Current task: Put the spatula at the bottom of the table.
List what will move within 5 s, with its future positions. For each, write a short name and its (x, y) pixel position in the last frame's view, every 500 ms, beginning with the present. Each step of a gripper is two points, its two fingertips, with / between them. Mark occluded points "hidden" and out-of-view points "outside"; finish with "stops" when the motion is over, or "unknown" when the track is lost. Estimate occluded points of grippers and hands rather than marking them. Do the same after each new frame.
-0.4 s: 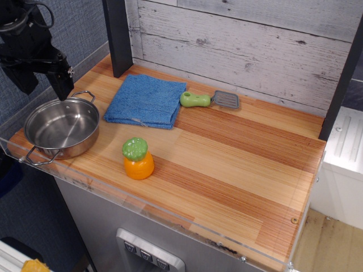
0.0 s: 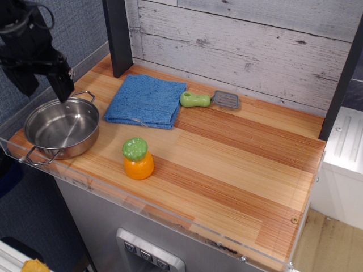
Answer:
green-handled grey spatula: (210, 100) (210, 100) (210, 100) (210, 100) (210, 100) (210, 100) (210, 99) (211, 100) (212, 92) (205, 101) (195, 145)
black robot gripper: (64, 101)/(30, 95) (87, 98)/(66, 89) (110, 96)/(102, 82) (133, 93)/(138, 76) (171, 97)/(176, 79) (179, 103)/(184, 86) (187, 108)/(192, 92) (191, 111)/(196, 96) (189, 104)/(195, 90) (179, 112)/(185, 96) (165, 154)/(177, 136)

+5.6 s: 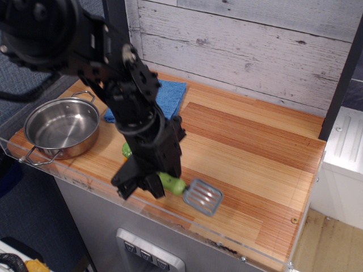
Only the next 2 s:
green-handled grey spatula: (189, 191) (196, 203) (199, 196) stops
black robot gripper: (158, 197)/(173, 177) (166, 208)/(183, 188) (167, 206)/(192, 177) (158, 197)/(185, 166) (149, 155)/(176, 120)

